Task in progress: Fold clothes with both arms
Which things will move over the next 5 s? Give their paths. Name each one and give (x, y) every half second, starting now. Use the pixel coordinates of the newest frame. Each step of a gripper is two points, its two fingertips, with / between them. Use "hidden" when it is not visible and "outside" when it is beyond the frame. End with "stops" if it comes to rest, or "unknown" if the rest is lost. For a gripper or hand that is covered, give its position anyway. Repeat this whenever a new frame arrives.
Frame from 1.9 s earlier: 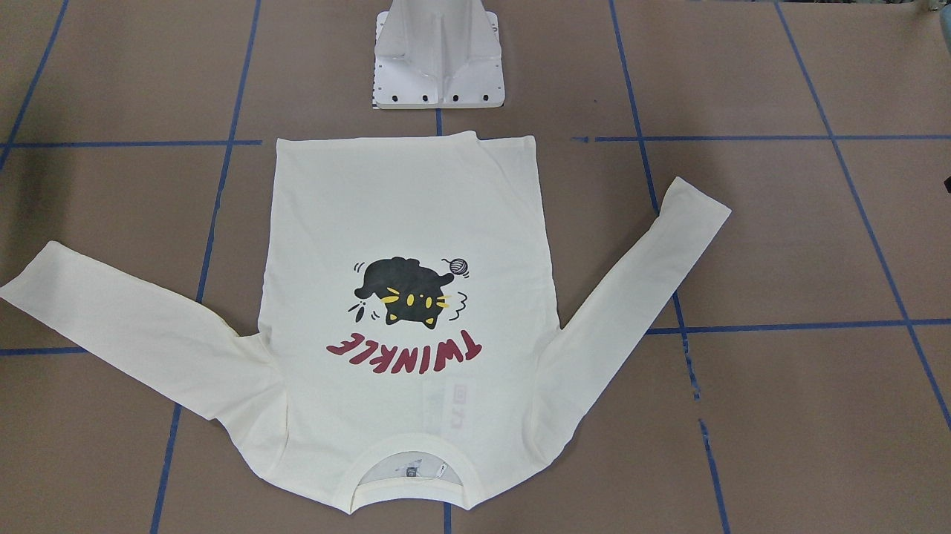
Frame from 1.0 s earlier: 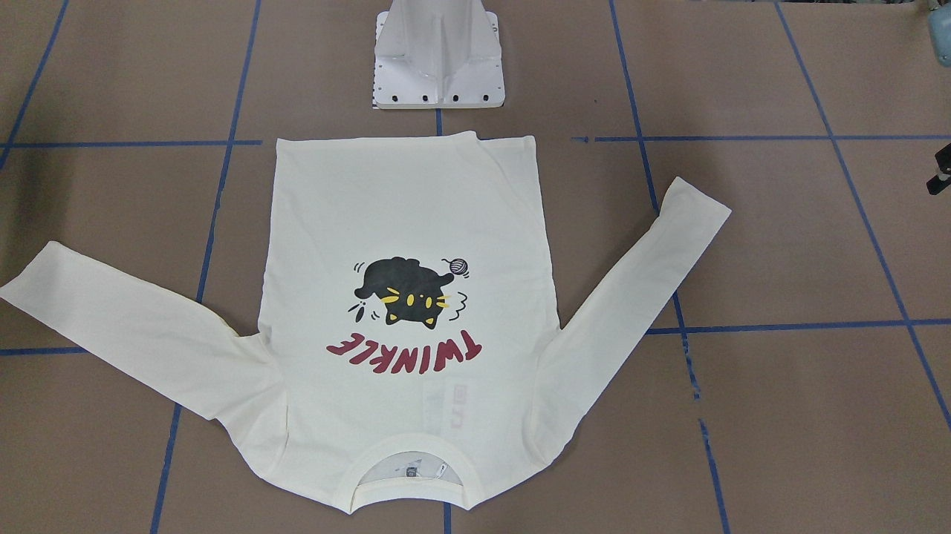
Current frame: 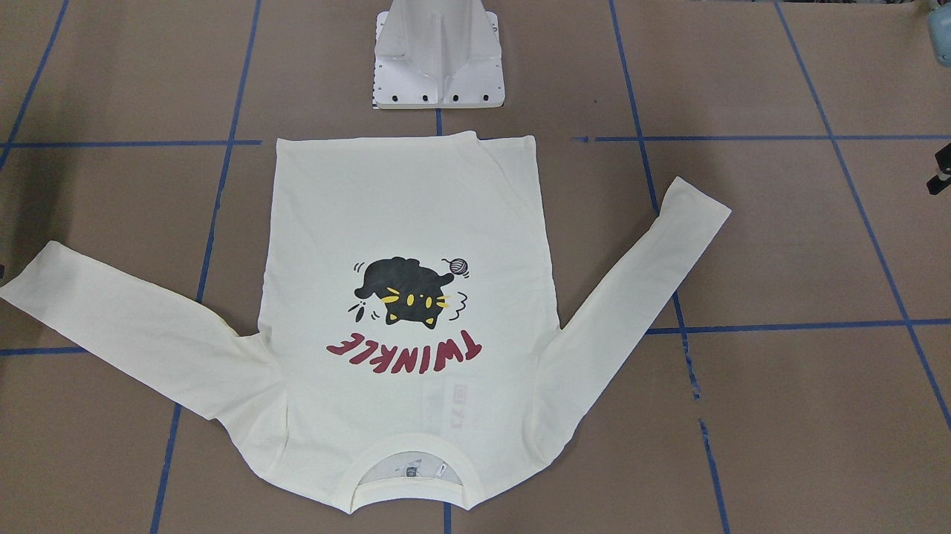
cream long-sleeved shirt: (404, 325) (404, 325) (404, 325) (405, 325) (409, 325) (417, 324) (423, 323) stops
robot's left gripper: outside/(933, 191) outside/(933, 191) outside/(933, 192) outside/(933, 192) outside/(933, 192) outside/(933, 193) outside/(933, 193) outside/(933, 192) outside/(916, 195) (857, 218)/(807, 207) (761, 215)/(724, 215)
robot's right gripper: (6, 272)/outside (17, 285)/outside (13, 290)/outside (13, 292)/(13, 292) (58, 278)/(58, 278) (221, 264)/(221, 264) (422, 258)/(422, 258) (532, 270)/(532, 270) (567, 269)/(553, 270) (534, 271)/(483, 271) (356, 261)/(308, 260)

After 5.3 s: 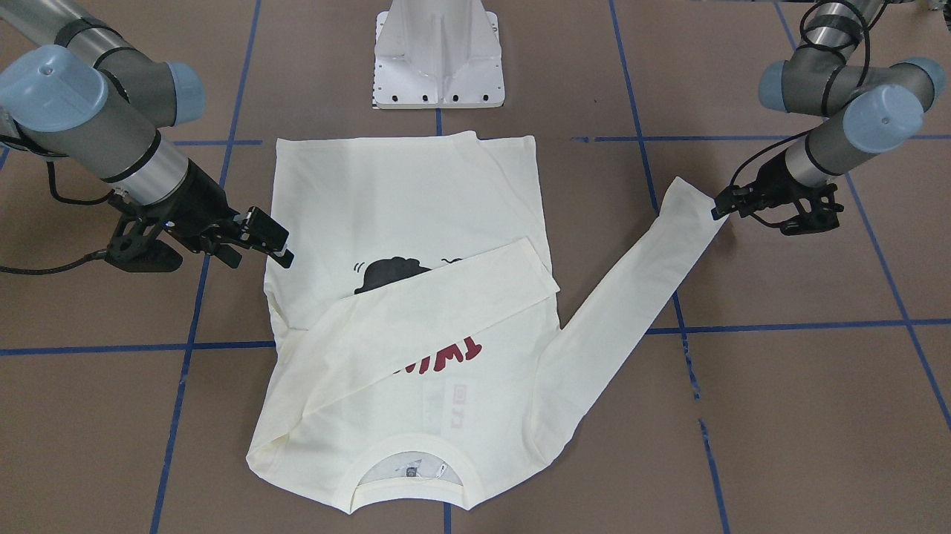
robot's left gripper: (739, 215)/(714, 217) (734, 214)/(710, 216) (733, 214)/(714, 216) (734, 215)/(717, 217) (734, 215)/(717, 216) (733, 214)/(716, 216) (725, 214)/(724, 214) (713, 204)/(712, 204) (651, 173)/(650, 173) (503, 228)/(502, 228) (327, 286)/(327, 286)
robot's right gripper: (291, 264)/(244, 264) (283, 266)/(235, 266) (283, 266)/(235, 266) (283, 267)/(235, 266) (282, 267)/(234, 267) (282, 267)/(234, 267) (282, 267)/(234, 266) (277, 268)/(230, 267) (236, 273)/(189, 271) (149, 271)/(102, 271) (110, 260)/(64, 261)

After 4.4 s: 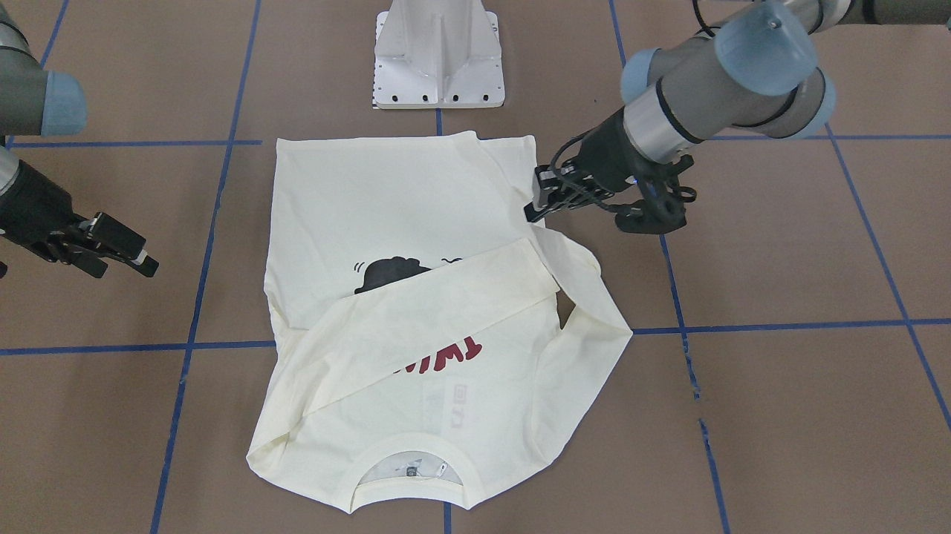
robot's left gripper: (538, 212)/(538, 212) (358, 277)/(358, 277) (282, 293)/(280, 293) (299, 272)/(266, 269) (465, 222)/(432, 216) (531, 225)/(498, 219) (532, 230)/(498, 223) (533, 231)/(500, 224) (537, 233)/(504, 225) (537, 232)/(503, 225) (524, 204)/(493, 199)
robot's right gripper: (164, 272)/(117, 272) (115, 262)/(69, 263) (103, 256)/(58, 258) (120, 254)/(75, 255) (273, 216)/(232, 210) (329, 163)/(296, 154) (294, 157)/(264, 144) (294, 150)/(265, 138) (293, 148)/(275, 140) (286, 144)/(286, 143) (292, 132)/(292, 132)

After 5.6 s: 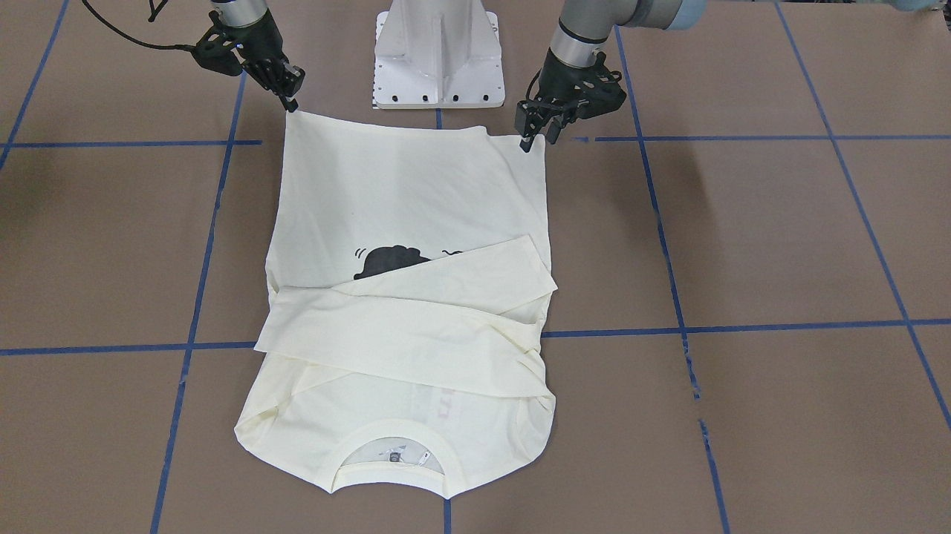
robot's left gripper: (546, 146)/(521, 153) (558, 132)/(538, 141) (547, 125)/(529, 132) (543, 124)/(526, 130) (543, 128)/(527, 134) (543, 134)/(526, 139) (539, 137)/(524, 142) (528, 139)/(527, 139) (529, 119)/(529, 119) (521, 102)/(521, 102) (507, 126)/(506, 126)
robot's right gripper: (296, 113)/(296, 113) (289, 115)/(288, 115) (288, 115)/(288, 115) (288, 115)/(288, 115) (288, 116)/(288, 116) (288, 116)/(288, 116) (289, 116)/(289, 116) (289, 115)/(289, 115) (282, 114)/(281, 114) (281, 108)/(280, 108) (292, 134)/(291, 134)

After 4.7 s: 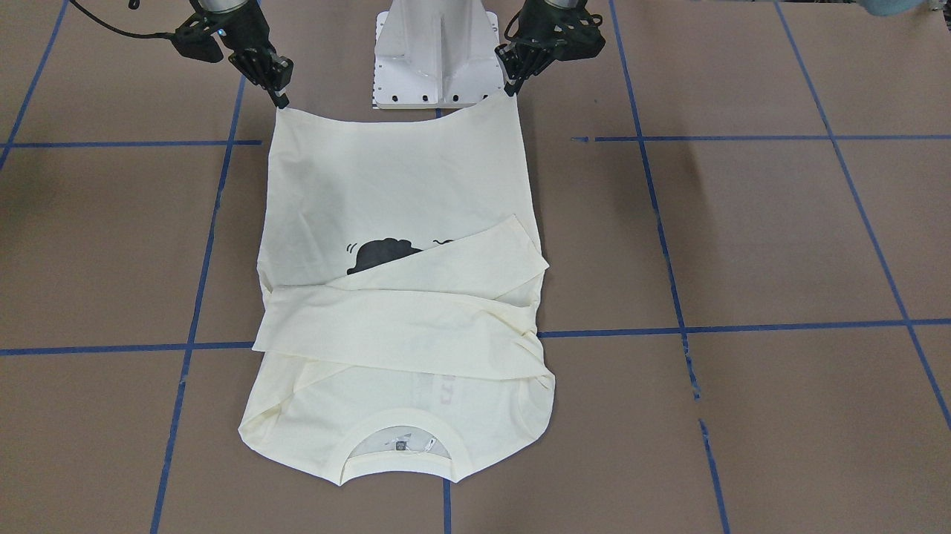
cream long-sleeved shirt: (398, 297) (398, 318) (398, 337) (397, 352) (397, 359) stops
robot's left gripper: (511, 97)/(511, 97) (511, 151)/(510, 151) (534, 232)/(533, 232) (549, 321)/(548, 321) (562, 368)/(561, 369) (557, 380)/(556, 380) (560, 381)/(559, 382) (565, 379)/(560, 381) (558, 355)/(543, 360) (552, 338)/(532, 342) (552, 338)/(533, 343)
robot's right gripper: (285, 109)/(284, 109) (288, 157)/(288, 157) (256, 248)/(255, 247) (230, 340)/(229, 340) (223, 379)/(223, 379) (219, 393)/(219, 393) (224, 395)/(224, 395) (226, 401)/(223, 400) (233, 370)/(212, 362) (256, 283)/(234, 271) (273, 270)/(249, 255)

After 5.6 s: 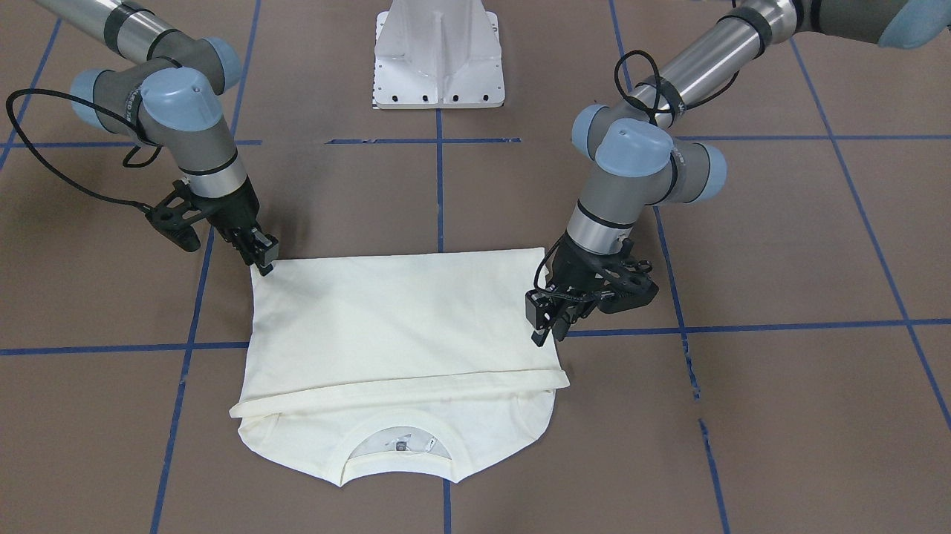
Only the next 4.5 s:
cream long-sleeved shirt: (398, 362) (383, 344) (367, 325) (353, 288) (338, 250) (333, 236) (333, 236) (340, 239) (392, 262) (418, 273)
robot's left gripper: (556, 339)/(537, 344) (558, 339)/(538, 344) (540, 324)/(520, 328) (494, 251)/(469, 251) (493, 213)/(466, 219) (494, 207)/(469, 217) (495, 220)/(473, 229) (492, 231)/(484, 234) (532, 271)/(530, 271) (566, 396)/(565, 397)
robot's right gripper: (267, 273)/(253, 263) (261, 271)/(261, 270) (252, 203)/(252, 202) (284, 86)/(283, 86) (295, 97)/(265, 84) (273, 175)/(242, 154) (265, 195)/(235, 173) (260, 200)/(230, 177) (262, 200)/(231, 179) (288, 200)/(256, 181)

